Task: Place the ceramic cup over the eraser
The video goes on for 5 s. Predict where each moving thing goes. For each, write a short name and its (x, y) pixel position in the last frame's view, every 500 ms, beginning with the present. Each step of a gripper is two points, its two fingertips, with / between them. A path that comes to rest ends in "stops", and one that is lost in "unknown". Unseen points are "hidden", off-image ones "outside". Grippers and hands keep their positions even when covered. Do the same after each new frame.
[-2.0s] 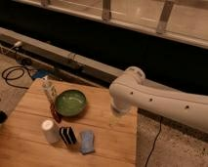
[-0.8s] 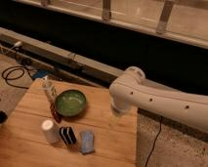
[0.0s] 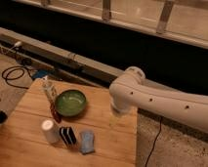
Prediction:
robot's right gripper: (110, 125)/(122, 105) (110, 125)/(122, 105) (104, 120)/(114, 99) (79, 117)/(86, 95) (62, 123)/(66, 99) (62, 125)/(66, 101) (58, 128)/(62, 105) (47, 132)/(50, 108) (40, 136)/(42, 113) (43, 139)/(46, 117) (45, 141)/(48, 119)

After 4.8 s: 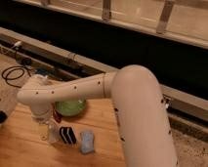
white ceramic cup: (50, 131) (50, 131) (50, 131) (51, 132) (51, 133) (50, 132) (48, 124) (51, 109) (64, 102) (66, 110) (68, 117)
robot's right gripper: (44, 140)/(47, 118) (45, 140)/(48, 119) (45, 140)/(48, 119) (47, 138)/(49, 122) (48, 132)/(48, 128) (47, 130)/(47, 129) (44, 123)/(44, 122) (41, 105)/(41, 104) (62, 97)/(62, 95) (76, 107)/(76, 105) (67, 114)/(67, 112)

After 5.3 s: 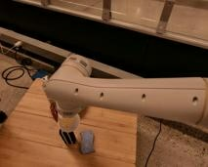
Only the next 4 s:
white ceramic cup: (69, 122) (67, 126) (66, 128) (64, 130) (64, 131) (65, 132) (65, 132) (68, 137) (71, 140)
robot's right gripper: (66, 117)/(66, 115) (66, 121)/(66, 120) (63, 123)/(62, 122) (61, 125)/(61, 123) (61, 126)/(61, 124) (62, 129)/(61, 124) (62, 137)/(61, 117) (62, 140)/(61, 114) (62, 140)/(61, 114)

